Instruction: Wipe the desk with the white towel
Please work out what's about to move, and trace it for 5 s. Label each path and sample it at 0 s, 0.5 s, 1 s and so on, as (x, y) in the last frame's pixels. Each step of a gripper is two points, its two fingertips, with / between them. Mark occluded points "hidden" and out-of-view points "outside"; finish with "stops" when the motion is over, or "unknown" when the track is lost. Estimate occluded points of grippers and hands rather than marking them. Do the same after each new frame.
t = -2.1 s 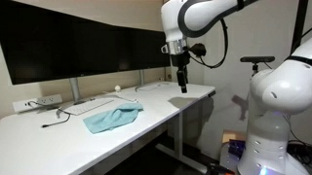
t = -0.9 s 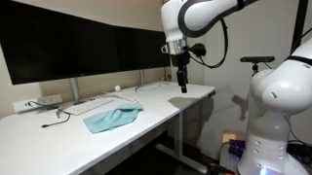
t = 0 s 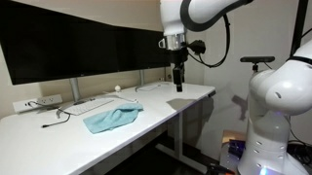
gripper: (182, 82)/(180, 91) (183, 78)/(177, 86) (155, 80)/(145, 89) (116, 91)/(99, 100) (91, 91)/(69, 99) (93, 86)/(70, 94) (105, 83)/(85, 89) (113, 84)/(96, 90) (124, 88)/(109, 95) (132, 93)/(118, 101) (130, 101)/(116, 109)

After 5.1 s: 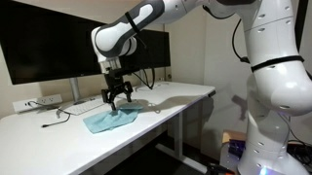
light blue towel: (113, 118) (113, 118) (113, 118) (113, 118) (113, 118) (114, 119) (114, 119) (110, 121) (102, 127) (93, 133) (84, 139)
gripper: (129, 102)/(115, 110) (129, 102)/(115, 110) (128, 103)/(113, 110) (134, 101)/(121, 107) (139, 101)/(127, 107) (142, 109)/(130, 116) (142, 113)/(134, 119) (137, 116)/(135, 118) (133, 119)/(132, 120) (123, 126)/(122, 127) (109, 142)/(107, 143)

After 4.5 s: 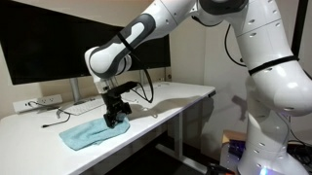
light blue towel: (94, 133) (85, 138) (75, 144) (87, 139) (112, 128) (138, 113) (154, 104) (167, 101) (174, 98) (179, 95) (180, 95)
gripper: (124, 126)/(123, 127) (109, 141)/(108, 142) (107, 142)/(105, 143) (117, 132)/(115, 133) (138, 126)/(137, 126) (159, 112)/(157, 113) (173, 105)/(172, 105) (184, 100)/(183, 101) (190, 95)/(189, 96) (192, 92)/(191, 92) (192, 91)/(191, 92)

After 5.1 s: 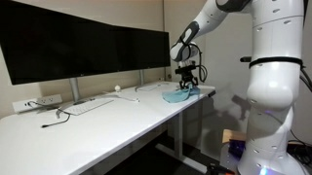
light blue towel: (180, 95) (179, 94) (178, 94) (178, 93) (181, 92) (184, 90) (190, 89) (196, 88) (203, 87) (195, 87) (187, 87)
gripper: (192, 92)/(191, 92) (193, 93)/(193, 93) (193, 93)/(193, 93) (191, 93)/(190, 94) (193, 92)/(192, 92) (194, 90)/(193, 91) (205, 88)/(204, 88) (214, 87)/(214, 88) (210, 87)/(210, 87) (202, 86)/(202, 86) (192, 87)/(191, 87)

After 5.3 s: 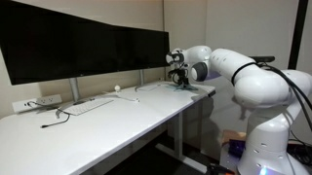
light blue towel: (182, 87) (181, 87) (179, 88) (174, 88) (171, 89) (168, 89) (164, 90) (161, 91) (153, 93) (147, 95) (141, 98)
gripper: (185, 89)/(185, 89) (187, 89)/(186, 89) (184, 90)/(184, 90) (180, 91)/(179, 91) (174, 92)/(174, 92) (173, 92)/(172, 92) (173, 92)/(173, 92) (169, 93)/(169, 93) (159, 95)/(159, 96) (153, 98)/(152, 98) (147, 100)/(146, 101)

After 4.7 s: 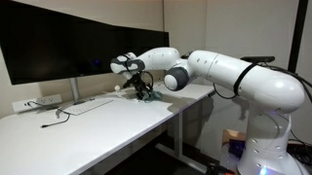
light blue towel: (145, 96) (139, 99) (135, 100) (131, 102) (131, 102) (129, 104) (125, 107) (107, 119) (90, 130) (80, 137) (72, 143)
gripper: (151, 98)/(150, 99) (145, 101)/(145, 101) (141, 102)/(140, 103) (135, 104)/(134, 105) (134, 105)/(133, 106) (133, 108)/(132, 108) (130, 110)/(130, 111) (116, 121)/(115, 122) (106, 132)/(105, 134) (101, 140)/(101, 141) (103, 139)/(103, 140)

